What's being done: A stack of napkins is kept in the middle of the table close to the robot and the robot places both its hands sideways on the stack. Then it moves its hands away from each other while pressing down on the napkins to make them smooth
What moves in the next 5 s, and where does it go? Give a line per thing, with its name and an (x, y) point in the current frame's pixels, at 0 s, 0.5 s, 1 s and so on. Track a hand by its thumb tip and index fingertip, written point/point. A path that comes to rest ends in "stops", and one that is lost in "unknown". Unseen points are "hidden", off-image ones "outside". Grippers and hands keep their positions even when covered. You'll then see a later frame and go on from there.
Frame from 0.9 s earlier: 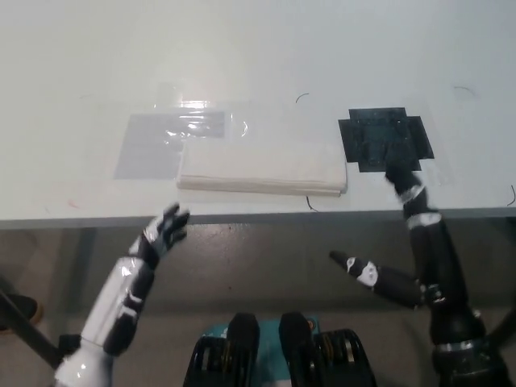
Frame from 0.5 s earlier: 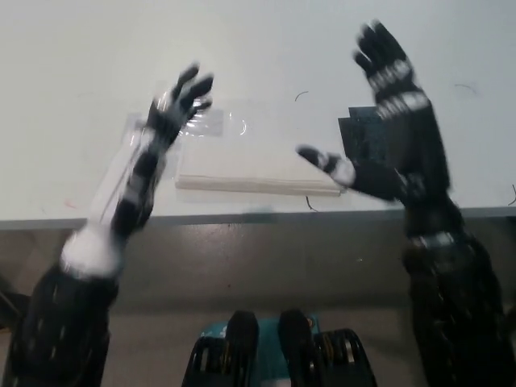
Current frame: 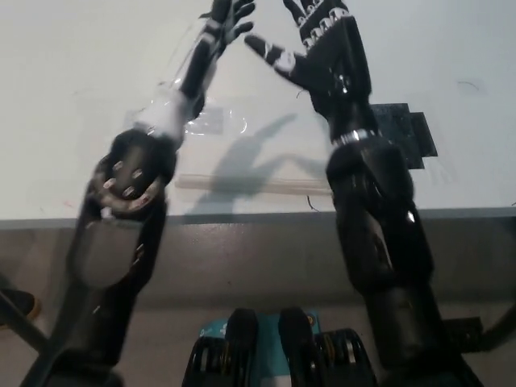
left robot hand: (224, 0)/(248, 0) (272, 2)/(286, 15) (265, 29)/(276, 44) (255, 44)/(264, 59) (246, 60)/(253, 77) (248, 76)/(252, 89) (202, 77)/(214, 86) (90, 83)/(112, 83) (45, 128)/(72, 116) (72, 221)/(101, 193) (103, 297)/(130, 256)
right robot hand: (246, 39)/(310, 0) (284, 58)/(324, 7) (271, 81)/(307, 39) (258, 94)/(290, 57) (252, 118)/(277, 73) (256, 133)/(280, 92) (279, 106)/(320, 84) (313, 101)/(356, 72) (353, 126)/(399, 78) (383, 205)/(438, 135) (367, 283)/(431, 203)

